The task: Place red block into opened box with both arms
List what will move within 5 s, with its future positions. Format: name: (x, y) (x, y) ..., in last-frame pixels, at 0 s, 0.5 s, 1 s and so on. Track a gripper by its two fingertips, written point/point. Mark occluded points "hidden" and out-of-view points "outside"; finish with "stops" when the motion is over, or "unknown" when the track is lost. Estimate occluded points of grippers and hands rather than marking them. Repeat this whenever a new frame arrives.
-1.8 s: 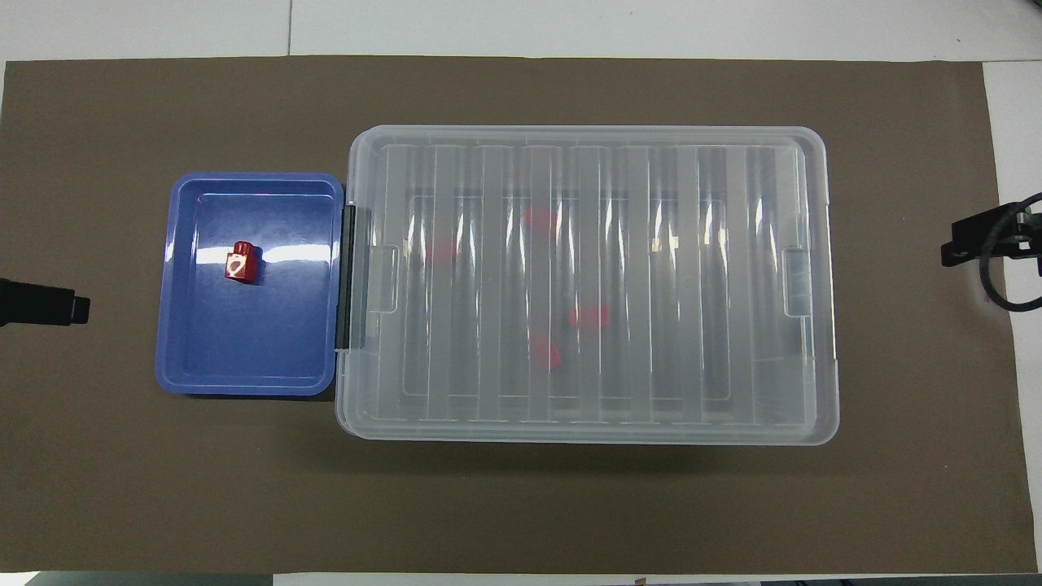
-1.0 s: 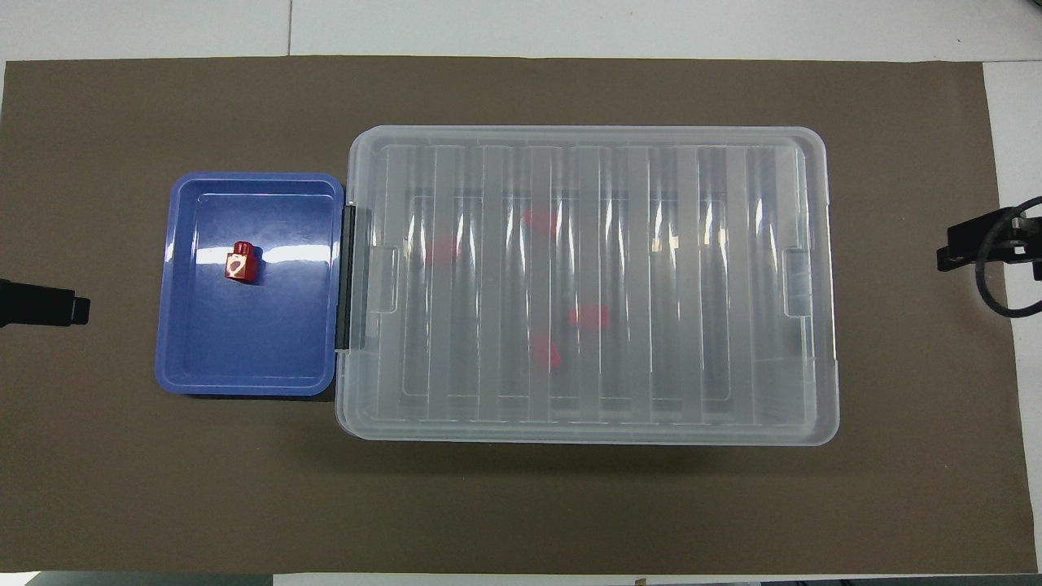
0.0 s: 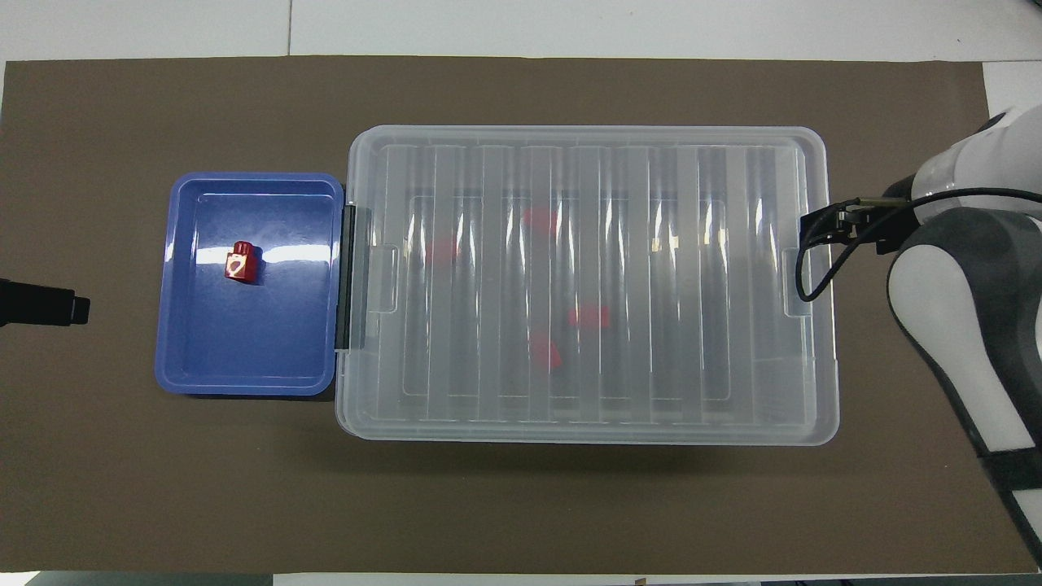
clear plastic box lid: (588, 283) (588, 283) (594, 284) (629, 285) (676, 286) (721, 288) (741, 288) (757, 288) stops
robot's left gripper: (70, 307)/outside (70, 307)/outside (70, 307)/outside (70, 307)/outside (72, 323)/outside (54, 338)/outside (135, 294)/(49, 293) (239, 267)/(172, 263) (267, 250)/(208, 248) (256, 261)/(199, 259) (248, 262)/(214, 261)
robot's right gripper: (878, 244)/(808, 240) (848, 255)/(781, 252) (878, 261)/(812, 261) (917, 262)/(851, 264) (964, 265)/(899, 270) (1013, 273)/(948, 280) (1032, 278)/(967, 285) outside/(983, 290) outside/(986, 289) (1040, 256)/(969, 261) (1030, 269)/(950, 269)

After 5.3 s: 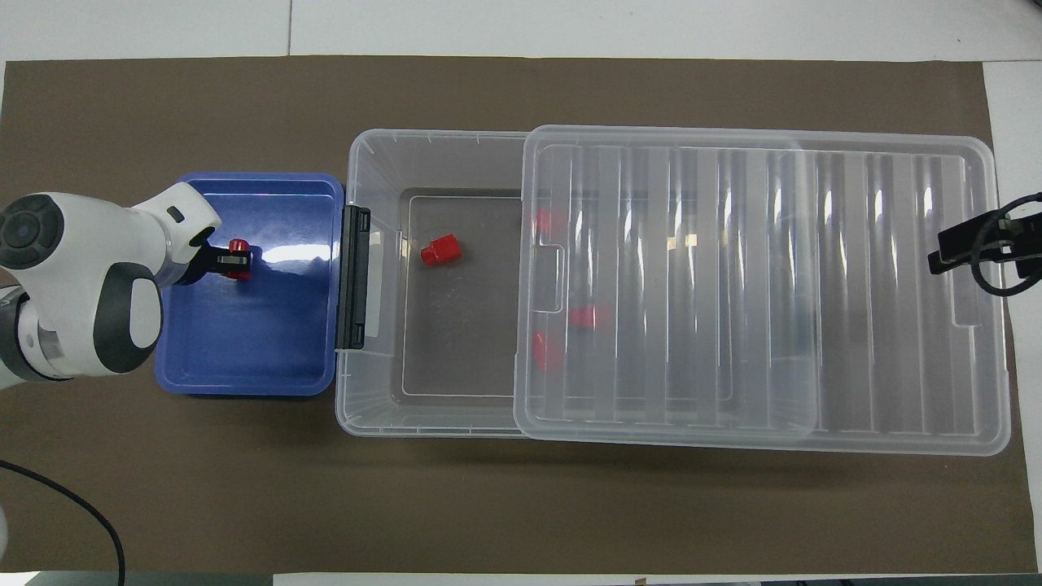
red block: (238, 260) (212, 252) (350, 281) (430, 296) (457, 310) (453, 320) stops
robot's left gripper: (241, 260)/(220, 260) (204, 254)/(179, 253) (360, 281)/(333, 281) (444, 293)/(420, 294) (463, 306)/(441, 307) (470, 311)/(424, 314) (447, 307)/(378, 312) (284, 274)/(201, 279) (173, 246)/(84, 249) (147, 245)/(58, 249) (145, 248)/(57, 252)
robot's right gripper: (1020, 266)/(939, 263) (1017, 263)/(935, 259) (1020, 263)/(938, 259) (1031, 257)/(947, 254) (1032, 257)/(948, 254) (1032, 257)/(948, 254) (1032, 257)/(948, 254) (1032, 257)/(948, 254) (1032, 257)/(948, 254) (1037, 243)/(972, 240) (1030, 272)/(1029, 272)

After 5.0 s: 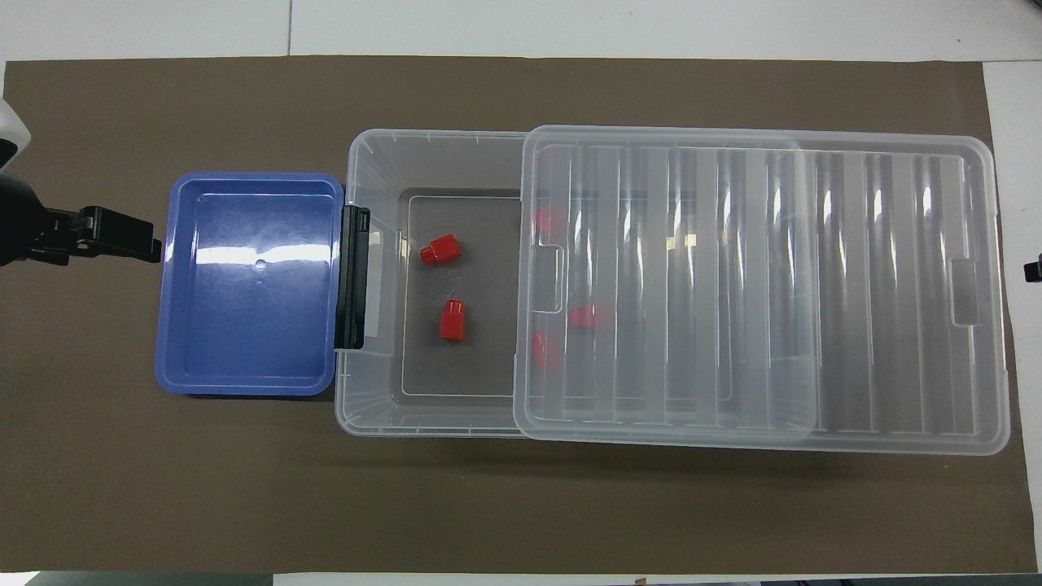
clear plastic box lid: (760, 288) (760, 288) (749, 287) (703, 284) (650, 282) (618, 282) (602, 282) stops
robot's right gripper: (1032, 271)/(1031, 271) (1010, 283)/(1010, 283) (986, 278)/(985, 278) (939, 272)/(938, 272) (889, 264)/(888, 264) (850, 257)/(849, 257) (839, 256)/(838, 256) (836, 256)/(836, 256) (838, 260)/(837, 260) (910, 268)/(899, 266) (980, 279)/(906, 269)

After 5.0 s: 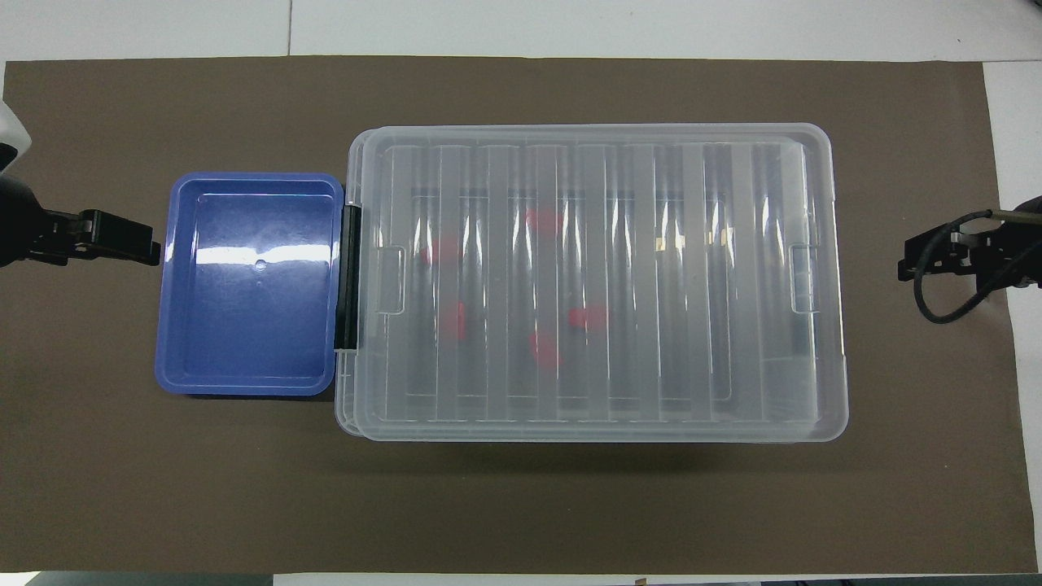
robot's right gripper: (976, 280)/(907, 270) (996, 274)/(910, 264) (1017, 271)/(932, 257) (1021, 263)/(935, 249) stops

